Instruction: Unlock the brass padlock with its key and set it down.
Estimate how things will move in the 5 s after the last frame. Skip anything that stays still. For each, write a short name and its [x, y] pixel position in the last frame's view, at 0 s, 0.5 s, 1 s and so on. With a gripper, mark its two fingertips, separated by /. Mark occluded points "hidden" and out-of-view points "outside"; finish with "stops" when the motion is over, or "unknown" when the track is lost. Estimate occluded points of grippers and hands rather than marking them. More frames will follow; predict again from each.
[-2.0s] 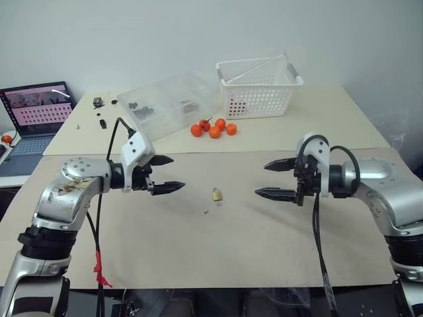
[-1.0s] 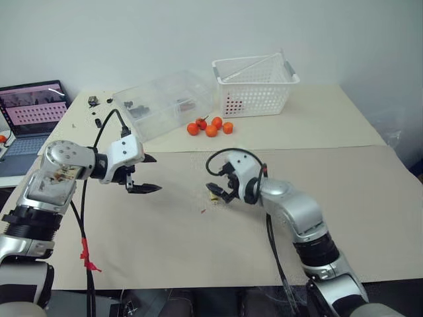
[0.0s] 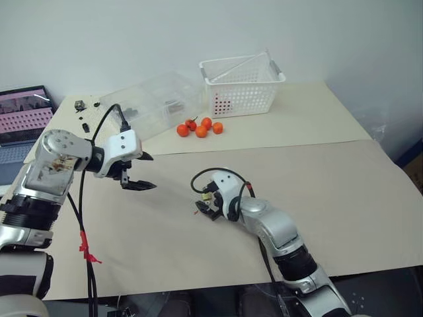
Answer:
brass padlock: [206, 195] [207, 193] [207, 196] [178, 208] [171, 214] [173, 216] [173, 217] [175, 217] [177, 216] [178, 218] [190, 210]
small silver key: [208, 203] [211, 201] [214, 201] [187, 210] [180, 216] [181, 219] [182, 221] [184, 220] [187, 220] [188, 222] [198, 213]
left gripper: [154, 159]/[157, 186] [151, 158]/[155, 186] [153, 158]/[157, 186] [151, 162]/[157, 189] [155, 168]/[159, 195] [166, 179]/[166, 207] [173, 191]/[169, 219] [179, 197]/[174, 223] [186, 204]/[178, 228] [185, 214]/[181, 225] [195, 207]/[193, 216]
right gripper: [204, 190]/[196, 203] [204, 188]/[200, 195] [208, 193]/[203, 200] [180, 203]/[178, 212] [188, 201]/[185, 215] [211, 192]/[209, 211] [235, 184]/[231, 207] [245, 182]/[238, 204] [256, 181]/[245, 201] [259, 180]/[247, 200] [257, 183]/[247, 206]

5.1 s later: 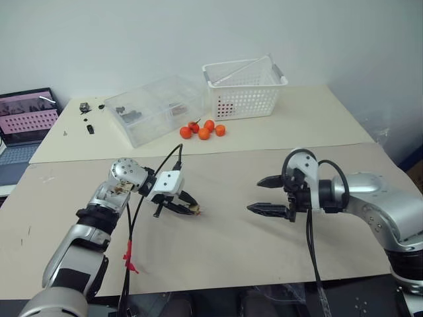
brass padlock: [192, 207] [200, 191] [209, 171] [216, 170] [218, 180] [216, 183] [219, 188] stops
small silver key: [200, 211] [209, 193] [219, 171] [225, 169] [227, 179] [225, 181] [228, 187] [231, 190] stops
left gripper: [198, 205]/[196, 214] [205, 188]/[204, 198] [214, 169]/[214, 179] [220, 167]/[220, 178] [222, 178]/[221, 188] [220, 181]/[219, 190] [222, 185]/[221, 195] [225, 188]/[224, 197] stops
right gripper: [256, 184]/[247, 207] [252, 180]/[244, 207] [248, 170]/[241, 200] [243, 163]/[238, 195] [236, 164]/[234, 199] [231, 173]/[232, 207] [230, 176]/[230, 200] [229, 180]/[228, 194] [228, 182]/[226, 192] [228, 184]/[227, 192] [228, 189]/[228, 191]

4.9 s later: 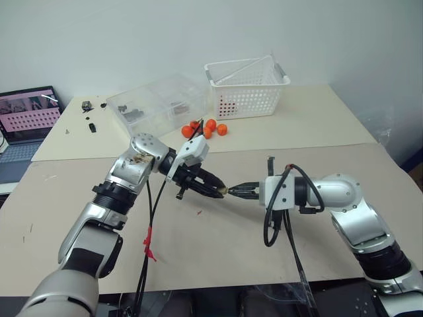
brass padlock: [221, 190] [223, 187] [224, 186] [224, 186] [228, 182] [226, 183] [226, 185] [226, 187] [225, 187] [225, 190] [225, 192]
small silver key: [231, 190] [232, 187] [233, 186] [234, 185] [237, 181] [236, 182] [236, 184] [236, 185] [235, 186] [235, 189] [234, 192]
left gripper: [225, 188]/[224, 197] [228, 184]/[226, 194] [228, 183]/[227, 193] [228, 183]/[227, 193] [231, 180]/[231, 190] [230, 181]/[229, 191] [230, 182]/[229, 192] [230, 184]/[229, 194] [229, 185]/[228, 194] [229, 188]/[228, 197] [229, 190]/[227, 199]
right gripper: [227, 190]/[227, 192] [230, 186]/[229, 189] [230, 179]/[227, 191] [230, 178]/[229, 195] [231, 174]/[231, 193] [231, 169]/[230, 189] [230, 176]/[227, 196] [228, 180]/[226, 200] [228, 181]/[227, 201] [229, 180]/[229, 199] [229, 177]/[229, 197]

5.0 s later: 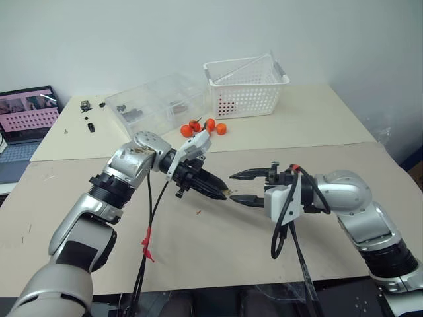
brass padlock: [225, 192] [225, 192] [224, 190] [223, 189] [219, 188] [227, 183] [225, 179] [223, 177] [222, 173] [224, 167] [223, 173]
small silver key: [234, 192] [235, 192] [234, 190] [233, 189] [230, 188] [237, 184] [236, 180] [233, 176] [233, 172] [235, 166] [234, 172]
left gripper: [229, 190]/[227, 199] [229, 190]/[227, 199] [229, 187]/[227, 197] [228, 186]/[227, 196] [232, 180]/[227, 205] [217, 151]/[215, 170] [220, 165]/[219, 173] [221, 172]/[220, 176] [221, 175]/[221, 178] [220, 176]/[220, 179] [205, 172]/[206, 185]
right gripper: [229, 177]/[229, 197] [227, 177]/[227, 197] [227, 184]/[226, 196] [226, 186]/[225, 194] [223, 184]/[223, 192] [232, 180]/[231, 188] [231, 176]/[230, 185] [228, 173]/[227, 181] [228, 167]/[227, 176] [230, 163]/[228, 171] [229, 169]/[228, 177]

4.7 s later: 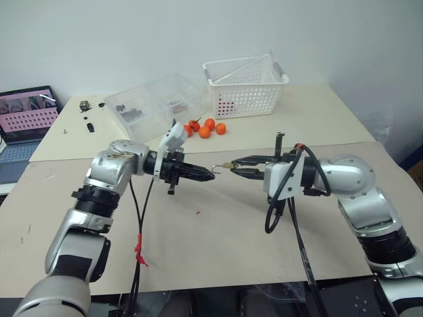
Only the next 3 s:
brass padlock: [225, 166] [222, 178] [216, 188] [212, 197] [217, 201] [221, 205] [224, 205]
small silver key: [236, 166] [233, 177] [225, 187] [222, 196] [226, 201] [230, 205] [233, 205]
left gripper: [215, 176]/[215, 178] [199, 170]/[200, 190] [190, 170]/[192, 197] [186, 175]/[187, 203] [187, 184]/[186, 213] [188, 193]/[184, 223] [181, 171]/[185, 200]
right gripper: [231, 162]/[230, 170] [227, 173]/[227, 181] [220, 184]/[220, 191] [218, 191]/[220, 199] [239, 187]/[241, 204] [260, 184]/[262, 209] [272, 183]/[268, 209]

